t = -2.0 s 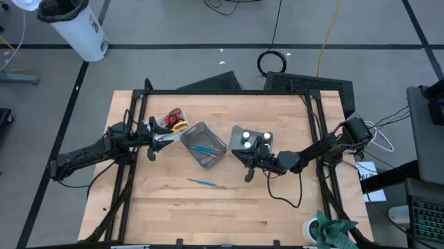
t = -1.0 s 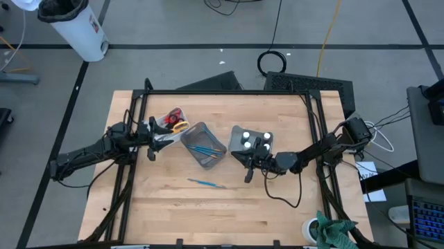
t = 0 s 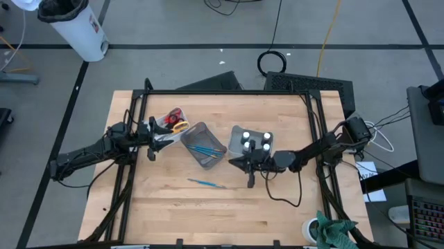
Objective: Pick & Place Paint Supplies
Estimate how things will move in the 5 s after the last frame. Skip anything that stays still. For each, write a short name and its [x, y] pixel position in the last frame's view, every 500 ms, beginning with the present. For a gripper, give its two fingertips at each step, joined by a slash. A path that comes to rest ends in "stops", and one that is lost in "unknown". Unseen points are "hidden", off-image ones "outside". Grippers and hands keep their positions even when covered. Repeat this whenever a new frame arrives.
blue paintbrush: [213, 152] [212, 177] [238, 210] [255, 228] [258, 224] [234, 189] [214, 160] [210, 155] [206, 151] [205, 147] [205, 147]
robot's right gripper: [229, 160]/[229, 160] [230, 175]/[230, 175] [245, 199]/[245, 199] [264, 214]/[264, 214] [264, 209]/[264, 209] [246, 192]/[246, 192] [228, 164]/[228, 164] [221, 159]/[221, 159] [221, 151]/[221, 151] [215, 164]/[218, 157] [219, 198]/[219, 189]

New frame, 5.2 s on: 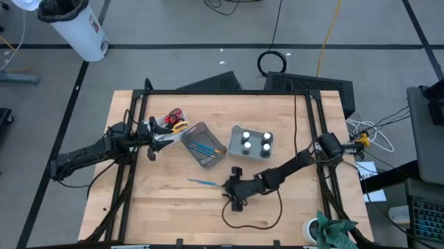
short teal paintbrush: [212, 185] [213, 185] [212, 187] [216, 190] [227, 186] [238, 177] [242, 183] [260, 209] [257, 206] [247, 192] [232, 173]
robot's right gripper: [222, 195]/[222, 188] [225, 191]/[225, 187] [227, 188]/[227, 188] [225, 192]/[225, 192] [239, 187]/[239, 187] [249, 180]/[249, 180] [251, 185]/[251, 185] [269, 207]/[269, 207] [268, 206]/[268, 206] [259, 194]/[259, 194] [248, 172]/[248, 172]

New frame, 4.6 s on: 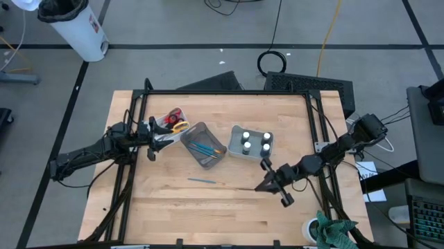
short teal paintbrush: [245, 190] [229, 168] [213, 149] [207, 147] [207, 150] stops
blue paintbrush: [206, 182] [206, 182] [206, 182] [206, 182] [206, 182] [206, 182] [204, 181] [202, 183] [206, 185] [203, 191] [214, 184]
robot's right gripper: [256, 191]/[256, 191] [246, 167]/[246, 167] [225, 156]/[225, 156] [218, 151]/[219, 150] [213, 165]/[214, 156] [221, 189]/[221, 180] [220, 188]/[221, 180] [223, 185]/[223, 182] [222, 184]/[222, 184] [220, 191]/[220, 191] [229, 186]/[229, 186]

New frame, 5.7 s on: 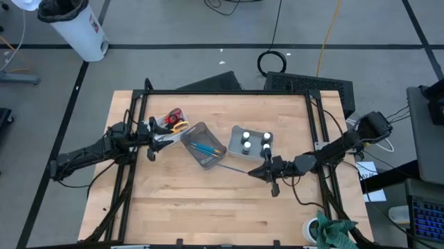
blue paintbrush: [233, 169] [244, 193] [262, 218] [278, 218] [248, 215] [227, 224] [207, 194] [206, 177] [206, 159] [205, 145] [204, 146]
robot's right gripper: [248, 173]/[248, 173] [252, 185]/[252, 185] [271, 209]/[271, 208] [281, 209]/[281, 209] [261, 208]/[261, 208] [248, 222]/[248, 222] [220, 183]/[220, 183] [220, 152]/[220, 152] [221, 149]/[221, 149] [220, 150]/[220, 150] [217, 151]/[217, 150]

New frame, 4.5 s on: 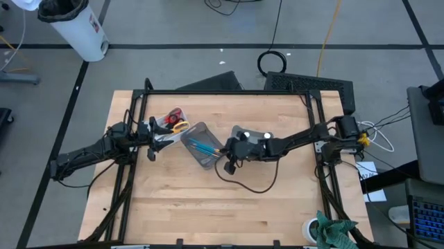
robot's right gripper: [220, 150]/[220, 150] [217, 151]/[217, 150] [217, 153]/[220, 147] [260, 158]/[260, 149] [276, 148]/[276, 140] stops

